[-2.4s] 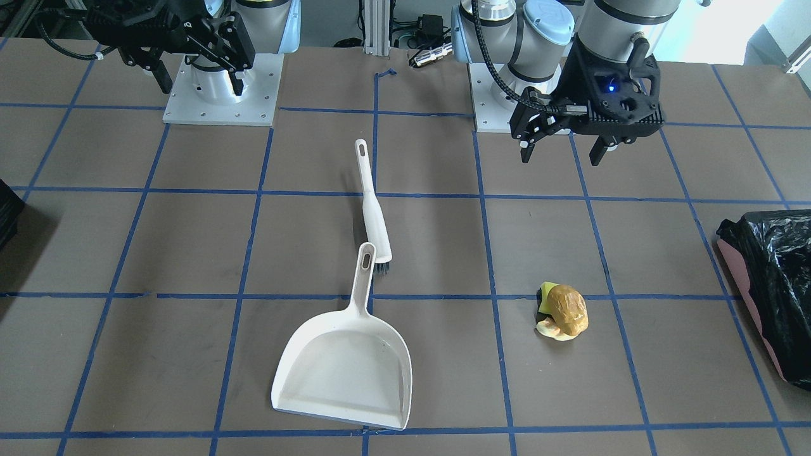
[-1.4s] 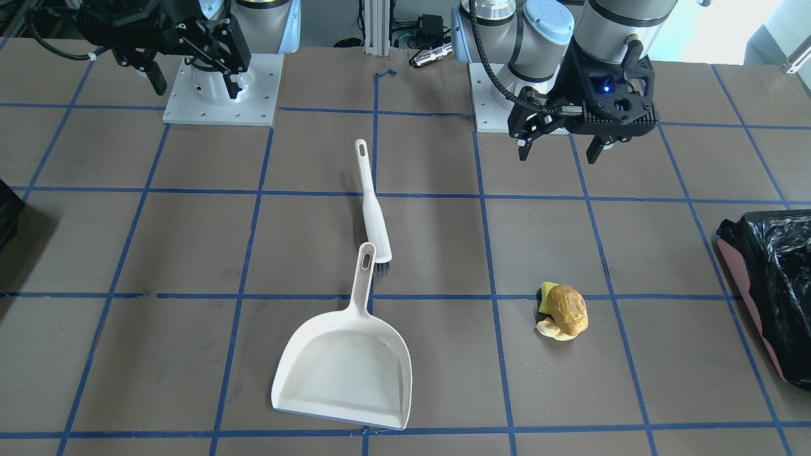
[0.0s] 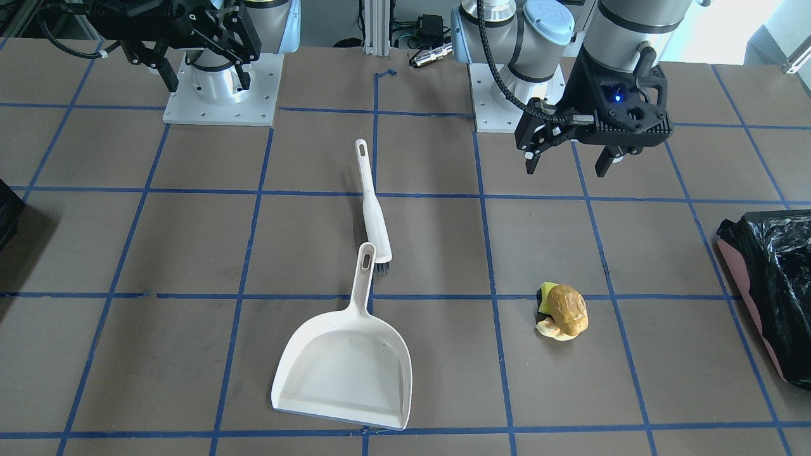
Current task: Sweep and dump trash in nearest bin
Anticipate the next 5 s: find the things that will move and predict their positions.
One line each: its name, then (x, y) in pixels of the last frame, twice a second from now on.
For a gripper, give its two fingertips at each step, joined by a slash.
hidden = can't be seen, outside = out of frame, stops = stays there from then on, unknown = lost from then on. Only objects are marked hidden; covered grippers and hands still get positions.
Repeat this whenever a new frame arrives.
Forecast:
white dustpan: (345, 358) (345, 358) (345, 358) (345, 358) (345, 358) (345, 358) (345, 358) (338, 358) (349, 360) (453, 375) (556, 390)
robot's left gripper: (592, 173)/(529, 170) (553, 217)/(491, 210) (485, 260)/(427, 251) (426, 279)/(372, 270) (399, 280)/(349, 271) (385, 277)/(338, 266) (380, 280)/(340, 267) (368, 274)/(346, 267) (369, 275)/(352, 269) (449, 298)/(430, 292) (589, 307)/(568, 298)
robot's right gripper: (246, 87)/(179, 88) (254, 97)/(187, 101) (260, 90)/(192, 98) (237, 15)/(158, 22) outside (242, 1)/(169, 5) (244, 39)/(169, 45) (270, 52)/(205, 56) (292, 53)/(239, 53) (338, 81)/(290, 76) (381, 138)/(336, 137)

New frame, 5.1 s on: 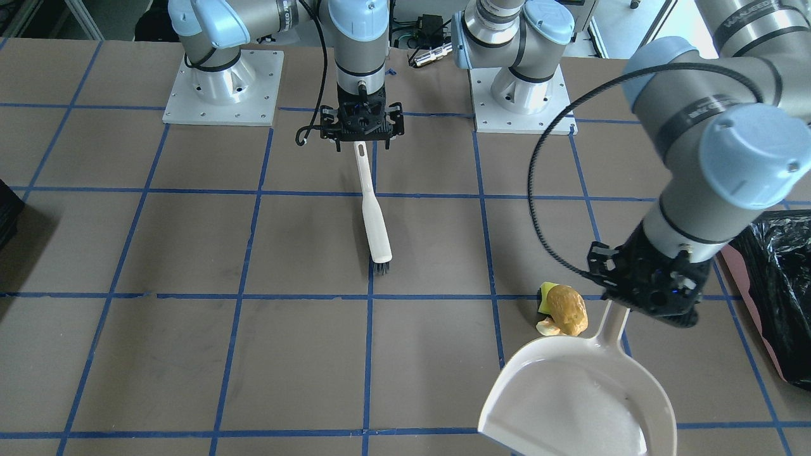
white dustpan: (582, 394) (666, 366) (686, 327) (692, 296) (675, 301) (659, 305) (648, 307) stops
white hand brush: (373, 210) (373, 210) (373, 210) (373, 210) (375, 210) (377, 209) (375, 212) (370, 220) (406, 227) (454, 233) (495, 239)
robot's left gripper: (622, 305)/(600, 296) (728, 290)/(707, 277) (783, 268)/(767, 251) (779, 275)/(769, 259) (755, 287)/(747, 271) (742, 305)/(736, 289) (731, 311)/(725, 295) (728, 309)/(723, 293) (724, 313)/(720, 296) (731, 312)/(727, 296) (732, 313)/(728, 296)
robot's right gripper: (384, 146)/(340, 148) (381, 151)/(340, 157) (383, 154)/(342, 160) (385, 154)/(344, 159) (383, 161)/(346, 166) (380, 163)/(349, 167) (371, 165)/(360, 166) (387, 172)/(375, 169) (438, 186)/(426, 181) (499, 205)/(488, 199) (532, 206)/(522, 199)

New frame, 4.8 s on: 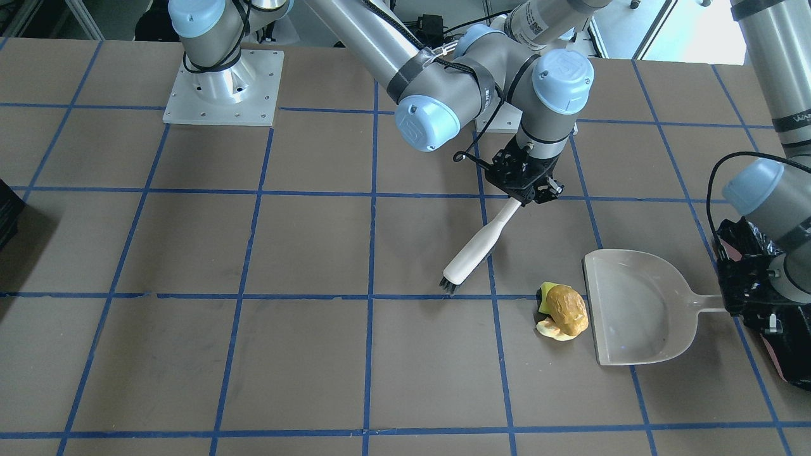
white hand brush: (487, 237) (514, 243) (541, 249) (557, 259) (581, 254) (606, 249) (615, 246) (605, 248) (567, 255) (545, 262) (553, 267)
brown potato-like lump: (568, 309) (568, 309) (568, 309) (579, 310) (587, 309) (595, 307) (588, 297) (564, 275) (562, 274) (568, 278) (577, 283)
curved croissant piece: (559, 327) (559, 327) (559, 327) (565, 328) (578, 334) (592, 340) (599, 343) stops
yellow-green sponge piece: (551, 300) (551, 300) (551, 300) hidden hidden hidden (654, 320) stops
robot's right gripper: (522, 204)/(512, 197) (551, 209)/(541, 202) (569, 211)/(558, 206) (573, 212)/(561, 209) (574, 210)/(562, 211) (583, 199)/(571, 203) (598, 179)/(585, 183) (606, 177)/(592, 178) (587, 210)/(573, 207) (571, 214)/(560, 207) (571, 225)/(561, 217)

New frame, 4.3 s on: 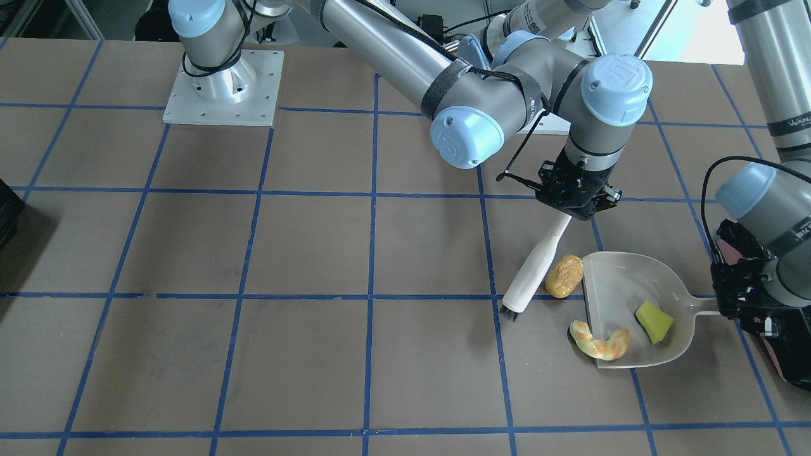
white dustpan: (645, 308) (645, 308) (645, 308) (645, 308) (645, 308) (645, 308) (644, 307) (645, 306) (676, 301) (707, 295) (750, 275)
white hand brush: (541, 260) (550, 265) (558, 271) (569, 276) (587, 281) (605, 286) (584, 294) (531, 304) (467, 267) (403, 230) (375, 214)
brown potato-like lump: (564, 276) (573, 281) (583, 286) (595, 291) (613, 297) (631, 303) (634, 304) (633, 305) (665, 297) (696, 288) hidden
curved croissant piece: (599, 343) (599, 343) (599, 343) (604, 343) (624, 342) (645, 341) (647, 342) (644, 343) (681, 337) (718, 331) hidden
yellow-green sponge piece: (654, 320) (654, 320) (654, 320) (655, 320) (658, 315) (662, 311) (662, 310) (663, 308) (695, 299) (728, 290) hidden
robot's left gripper: (728, 316)/(725, 300) (729, 317)/(725, 300) (729, 316)/(726, 300) (729, 316)/(726, 299) (729, 316)/(726, 299) (729, 316)/(726, 299) (728, 316)/(725, 300) (727, 317)/(723, 300) (726, 315)/(721, 298) (774, 294)/(765, 277) outside
robot's right gripper: (575, 212)/(563, 206) (567, 226)/(557, 217) (581, 220)/(570, 214) (589, 218)/(576, 216) (595, 221)/(582, 222) (594, 223)/(582, 226) (587, 228)/(575, 230) (533, 235)/(520, 235) (444, 200)/(431, 200) (389, 163)/(377, 163) (378, 156)/(366, 155)

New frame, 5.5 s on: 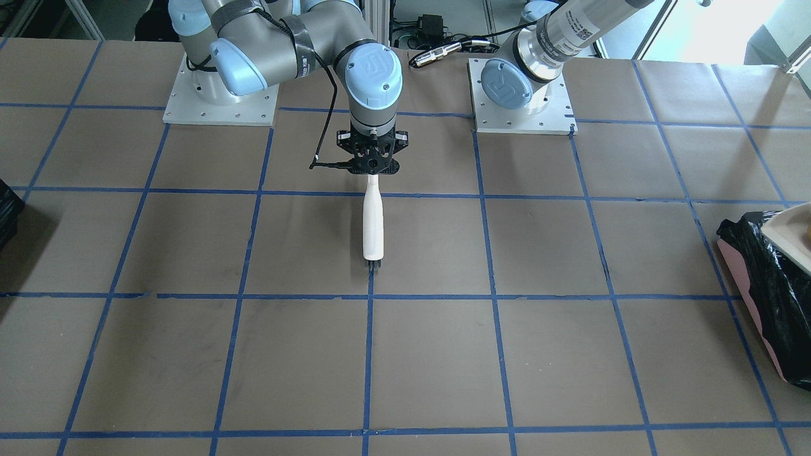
white dustpan: (806, 243) hidden hidden hidden hidden hidden hidden hidden hidden (699, 408) (607, 396)
robot's left gripper: outside outside outside outside outside outside outside outside outside outside/(798, 329) (623, 336)/(601, 326)
robot's right gripper: (378, 157)/(366, 156) (379, 158)/(367, 157) (380, 161)/(368, 160) (379, 164)/(368, 163) (379, 168)/(368, 166) (386, 172)/(362, 169) (386, 178)/(354, 175) (389, 179)/(345, 178) (382, 122)/(323, 123) (350, 103)/(283, 104) (269, 111)/(197, 115)

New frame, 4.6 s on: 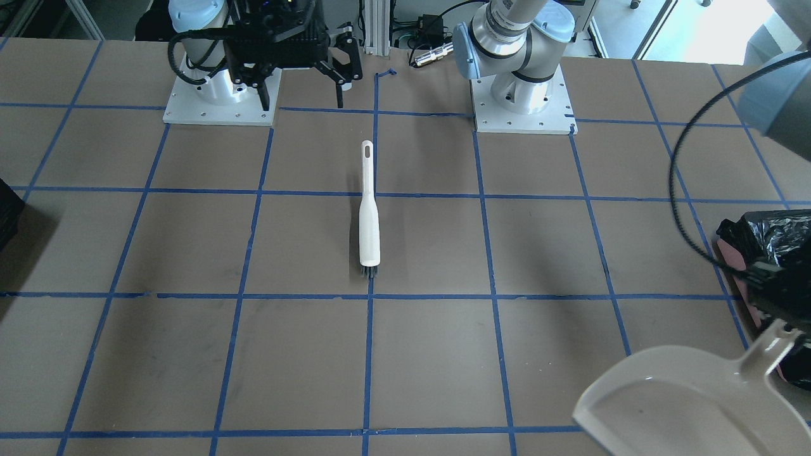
white dustpan: (699, 408) (592, 395) (484, 381) (398, 369) (382, 362) (366, 355) (363, 355) (359, 356) stops
robot's left gripper: (793, 349)/(766, 332) (599, 332)/(577, 322) (469, 293)/(450, 289) (420, 274)/(401, 269) (398, 266)/(380, 262) (392, 266)/(374, 263) (387, 269)/(370, 266) (380, 272)/(363, 269) (374, 269)/(357, 267) (378, 267)/(349, 264) (400, 263)/(350, 259)
robot's right gripper: (338, 105)/(271, 107) (260, 111)/(188, 116) (230, 113)/(156, 121) stops

